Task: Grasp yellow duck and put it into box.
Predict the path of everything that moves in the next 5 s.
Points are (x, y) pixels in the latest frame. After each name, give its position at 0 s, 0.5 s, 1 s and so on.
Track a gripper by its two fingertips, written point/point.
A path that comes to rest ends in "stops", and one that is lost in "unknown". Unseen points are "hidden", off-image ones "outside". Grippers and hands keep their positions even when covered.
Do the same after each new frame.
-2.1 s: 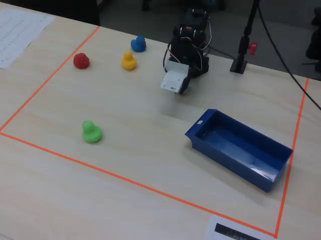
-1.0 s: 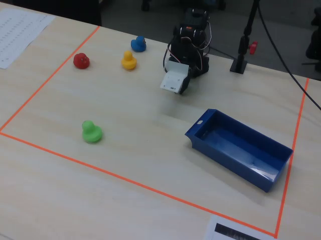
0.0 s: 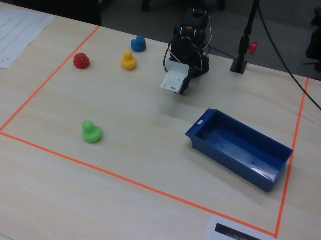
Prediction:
black robot gripper: (177, 94)/(180, 94) (177, 94)/(180, 94) (177, 94)/(180, 94) (172, 94)/(176, 95) (151, 87)/(154, 88) (116, 64)/(116, 68) (110, 48)/(108, 54) (130, 48)/(125, 58) (126, 44)/(118, 57) (122, 43)/(112, 54) (123, 44)/(113, 55)

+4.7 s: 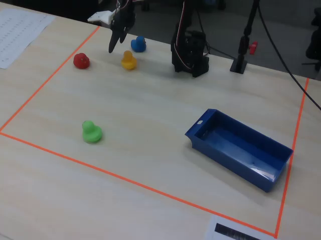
yellow rubber duck: (129, 61) (129, 61) (129, 61) (131, 59) (129, 60) (127, 58) (184, 61) (226, 77) (236, 110) (232, 128) (228, 146)
black robot gripper: (121, 43)/(110, 53) (124, 46)/(114, 56) (127, 49)/(119, 59) (131, 49)/(126, 58) (129, 51)/(123, 59) (125, 49)/(120, 57) (178, 58)/(180, 64) (218, 77)/(223, 83) (226, 114)/(234, 118) (222, 130)/(236, 135) (219, 147)/(237, 152)

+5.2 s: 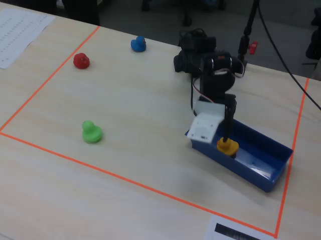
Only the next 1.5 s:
black robot gripper: (208, 136)/(225, 142) (186, 88)/(193, 89) (177, 85)/(181, 86) (177, 93)/(181, 93)

